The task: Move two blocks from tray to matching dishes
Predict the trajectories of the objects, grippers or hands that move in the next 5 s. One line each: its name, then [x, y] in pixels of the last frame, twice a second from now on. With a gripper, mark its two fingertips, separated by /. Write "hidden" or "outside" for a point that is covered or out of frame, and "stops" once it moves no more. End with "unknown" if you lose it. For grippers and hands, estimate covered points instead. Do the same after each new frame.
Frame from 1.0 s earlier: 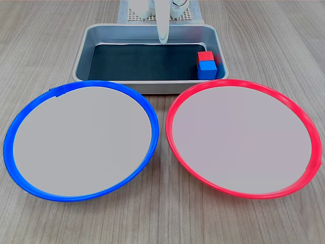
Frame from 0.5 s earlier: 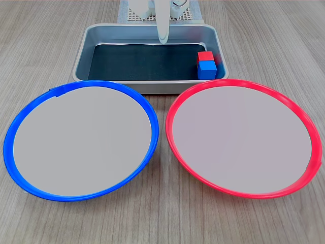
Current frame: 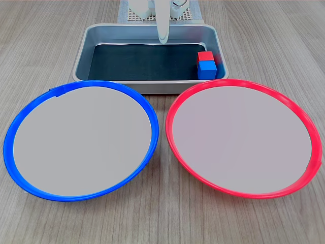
blue cube: [207, 70] [207, 70] [207, 70] [207, 71] [208, 75] [206, 77] [204, 79] [200, 80] [196, 80] [184, 75] [151, 53]
red cube: [205, 61] [205, 61] [205, 61] [205, 62] [206, 65] [206, 67] stops
white robot gripper: [164, 44]/[162, 40] [175, 46]/[175, 43] [186, 47]/[189, 45] [196, 49]/[201, 49] [198, 58]/[205, 57] [197, 64]/[210, 64] [195, 70]/[214, 71] [191, 74]/[212, 75] [185, 78]/[207, 79] [174, 75]/[195, 77] [145, 50]/[158, 59]

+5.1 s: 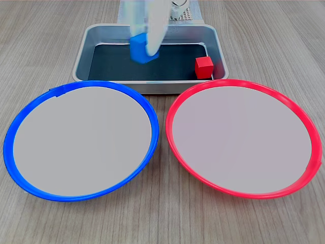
blue cube: [144, 48] [126, 89] [108, 131] [94, 164] stops
red cube: [204, 68] [204, 68] [204, 68] [204, 68] [204, 66] [214, 67] [246, 102] [225, 145] stops
white robot gripper: [139, 45]/[151, 55] [162, 46]/[170, 53] [185, 48]/[189, 51] [202, 49]/[204, 53] [198, 53]/[204, 69] [208, 61]/[215, 73] [241, 84]/[255, 95] [206, 66]/[216, 71] [168, 32]/[168, 29] [164, 39]/[164, 35] [160, 44]/[160, 40]

